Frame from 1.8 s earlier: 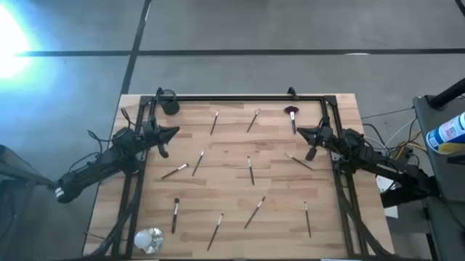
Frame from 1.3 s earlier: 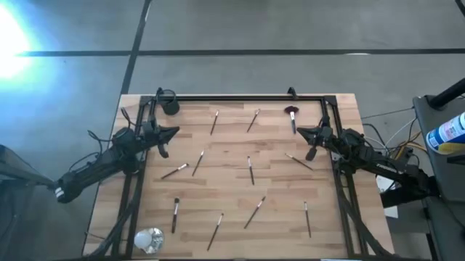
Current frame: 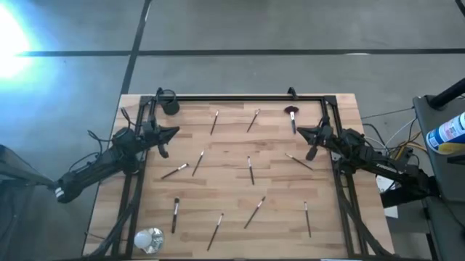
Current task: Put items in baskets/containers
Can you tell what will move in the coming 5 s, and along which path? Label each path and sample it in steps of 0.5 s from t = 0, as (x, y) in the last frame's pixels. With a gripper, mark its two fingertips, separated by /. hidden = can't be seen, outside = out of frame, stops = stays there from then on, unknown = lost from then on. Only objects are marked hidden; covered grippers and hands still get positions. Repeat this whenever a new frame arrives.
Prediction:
large fan makeup brush: (292, 117) (292, 117) (292, 117) (292, 117) (292, 117) (290, 116) (288, 115) (285, 116) (275, 119) (263, 122) (253, 122)
robot's left gripper: (181, 130)/(181, 130) (180, 130)/(180, 130) (180, 129)/(180, 129) (181, 130)/(181, 130) (182, 132)/(182, 132) (182, 132)/(182, 132) (183, 132)/(183, 132) (182, 129)/(182, 129) (188, 132)/(188, 132) (205, 133)/(205, 133) (224, 133)/(224, 133)
robot's right gripper: (297, 129)/(297, 129) (299, 122)/(299, 122) (293, 120)/(293, 120) (290, 116)/(292, 116) (288, 112)/(295, 111) (283, 112)/(291, 111) (286, 111)/(286, 111) (281, 107)/(281, 107) (273, 112)/(273, 112) (262, 114)/(262, 114) (246, 117)/(246, 117)

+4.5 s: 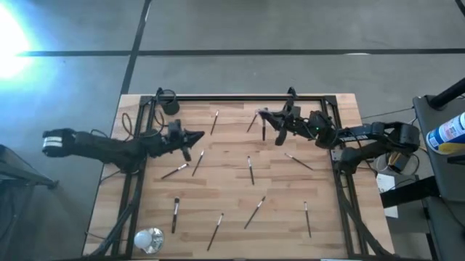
large fan makeup brush: (263, 122) (253, 122) (244, 122) (234, 122) (231, 121) (230, 119) (223, 111) (204, 99) (189, 89) (183, 87) (180, 88)
robot's left gripper: (205, 133)/(205, 133) (224, 133)/(224, 133) (229, 125)/(231, 129) (229, 119)/(231, 124) (232, 119)/(234, 124) (232, 119)/(234, 121) (226, 112)/(227, 114) (203, 98)/(204, 99) (188, 88)/(190, 89) (184, 87)/(186, 87) (182, 89)/(184, 89)
robot's right gripper: (262, 114)/(262, 114) (246, 117)/(246, 117) (235, 118)/(235, 118) (232, 116)/(232, 116) (230, 116)/(231, 115) (229, 119)/(230, 119) (229, 124)/(230, 119) (235, 134)/(235, 133) (240, 138)/(240, 138) (243, 141)/(243, 141) (247, 140)/(247, 140)

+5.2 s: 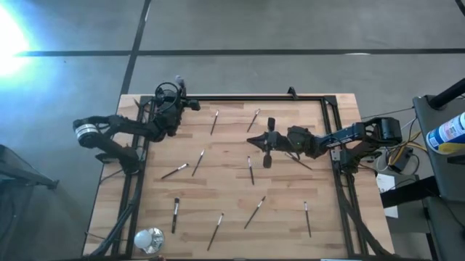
large fan makeup brush: (180, 88) (179, 87) (178, 87) (174, 88) (168, 89) (162, 90) (163, 92) stops
robot's left gripper: (183, 88)/(184, 89) (181, 87)/(183, 87) (180, 87)/(182, 87) (176, 85)/(177, 85) (167, 83)/(169, 83) (162, 89)/(163, 89) (163, 93)/(165, 92) (163, 93)/(167, 93) (161, 90)/(165, 90) (179, 95)/(179, 95) (201, 121)/(201, 121)

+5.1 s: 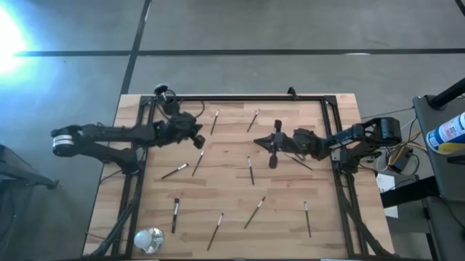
medium makeup brush: (175, 171) (175, 171) (175, 171) (175, 171) (175, 171) (171, 172) hidden (169, 87) (165, 89) hidden hidden
robot's left gripper: (202, 127)/(202, 127) (189, 148)/(190, 149) (185, 162)/(189, 166) (187, 162)/(190, 166) (187, 165)/(189, 167) (188, 150)/(188, 150) (200, 108)/(200, 108) (175, 81)/(175, 81) (160, 78)/(160, 78) (164, 87)/(164, 87) (165, 91)/(166, 91)

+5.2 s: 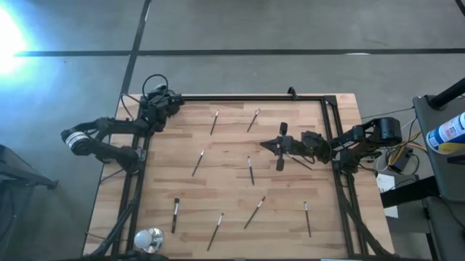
thin makeup brush: (299, 162) (299, 162) (299, 162) (299, 162) (299, 162) (298, 161) (289, 156) (274, 149) (259, 141) (251, 137) (244, 134)
robot's left gripper: (166, 91)/(167, 91) (166, 89)/(168, 89) (199, 108)/(199, 108) (221, 124)/(221, 124) (224, 125)/(224, 125) (224, 125)/(224, 125) (228, 124)/(228, 125) (237, 135)/(237, 139) (249, 134)/(249, 139) (255, 132)/(255, 136) (257, 133)/(257, 135)
robot's right gripper: (260, 144)/(260, 144) (260, 144)/(260, 144) (255, 144)/(255, 144) (278, 147)/(278, 147) (286, 154)/(289, 150) (286, 156)/(288, 153) (278, 153)/(278, 153) (256, 140)/(256, 140) (255, 133)/(255, 133) stops

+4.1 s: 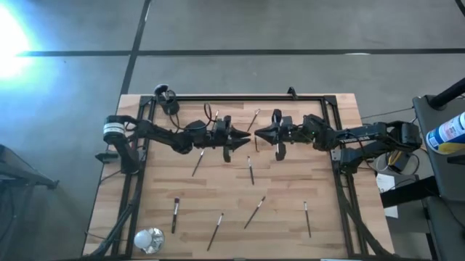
thin makeup brush: (256, 140) (249, 137) (243, 134) (237, 130) hidden hidden hidden hidden hidden hidden (166, 97)
robot's left gripper: (250, 134)/(251, 138) (256, 132)/(256, 136) (257, 133)/(257, 133) (238, 124)/(238, 124) (194, 90)/(195, 90) (171, 79)/(172, 79) (162, 83)/(163, 83) (166, 82)/(167, 82) (163, 82)/(166, 82) (170, 88)/(170, 88) (199, 124)/(199, 124)
robot's right gripper: (255, 132)/(255, 132) (255, 132)/(255, 132) (255, 132)/(254, 131) (258, 141)/(257, 137) (264, 143)/(264, 143) stops

